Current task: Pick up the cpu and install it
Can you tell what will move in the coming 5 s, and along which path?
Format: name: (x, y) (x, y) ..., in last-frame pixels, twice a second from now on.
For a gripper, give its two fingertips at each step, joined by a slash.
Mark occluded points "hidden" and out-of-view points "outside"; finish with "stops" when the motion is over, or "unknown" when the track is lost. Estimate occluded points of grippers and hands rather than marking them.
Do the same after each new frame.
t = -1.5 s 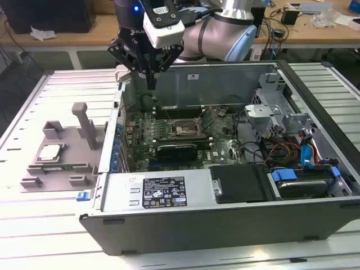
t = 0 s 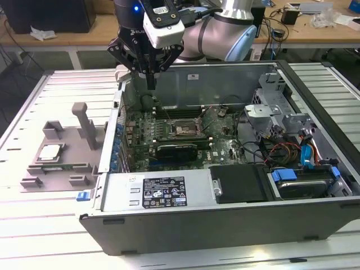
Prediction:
gripper: (153, 88)/(153, 88) (147, 88)/(147, 88) (144, 87)/(143, 87) (138, 87)/(137, 87) (132, 86)/(132, 86) (127, 85)/(126, 85) (121, 84)/(120, 84) (115, 84)/(115, 84) (109, 85)/(109, 85) (105, 86)/(104, 86) (99, 88)/(99, 88)

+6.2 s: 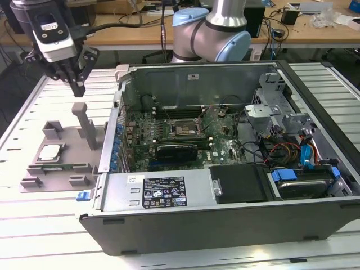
gripper: (80, 94)/(79, 94) (70, 96)/(69, 96) (63, 99)/(63, 99) (56, 103)/(56, 103) (51, 106)/(51, 106) (49, 109)/(48, 109) (48, 112)/(48, 112) stops

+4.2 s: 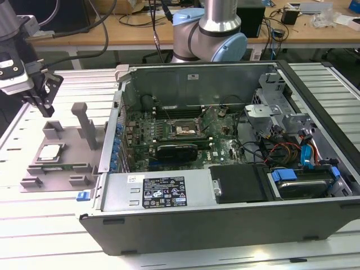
gripper: (49, 113)/(48, 113) (49, 114)/(48, 114) (49, 114)/(48, 114) (47, 114)/(46, 114) (41, 120)/(41, 120) (42, 123)/(41, 123) (42, 130)/(42, 130) (42, 135)/(42, 135) (42, 138)/(42, 138) (43, 141)/(43, 141) (45, 146)/(44, 146)

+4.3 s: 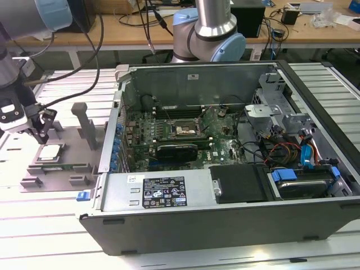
gripper: (43, 140)/(43, 140) (44, 144)/(44, 144) (45, 147)/(45, 147) (46, 148)/(46, 148) (46, 148)/(46, 148) (50, 148)/(42, 149) (55, 147)/(36, 149) (57, 148)/(36, 149) (58, 150)/(37, 151) stops

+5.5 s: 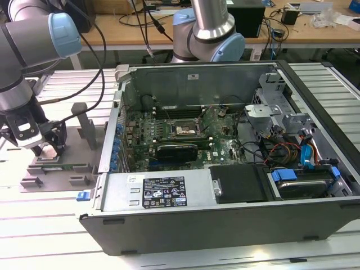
silver square CPU: (49, 152) (49, 152) (49, 152) (49, 152) (49, 152) (49, 152) (48, 151) (46, 148) (46, 147) (46, 147) (44, 144)
gripper: (59, 151)/(39, 152) (59, 151)/(39, 152) (59, 152)/(39, 152) (59, 152)/(39, 152) (59, 151)/(38, 152) (58, 151)/(40, 152) (57, 150)/(39, 151) (55, 147)/(37, 148) stops

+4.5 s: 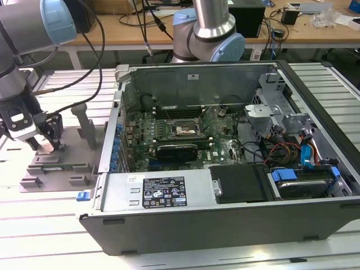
silver square CPU: (46, 147) (44, 144) (42, 142) (41, 139) (37, 133) (33, 126) (28, 119) (23, 111) (19, 104) (14, 98) (11, 93)
gripper: (55, 146)/(37, 147) (55, 146)/(37, 147) (55, 145)/(36, 146) (51, 139)/(32, 140) (48, 133)/(28, 134) (43, 126)/(23, 126) (38, 117)/(17, 118) (34, 110)/(12, 111) (30, 103)/(7, 103) (25, 95)/(2, 96) (24, 92)/(0, 93)

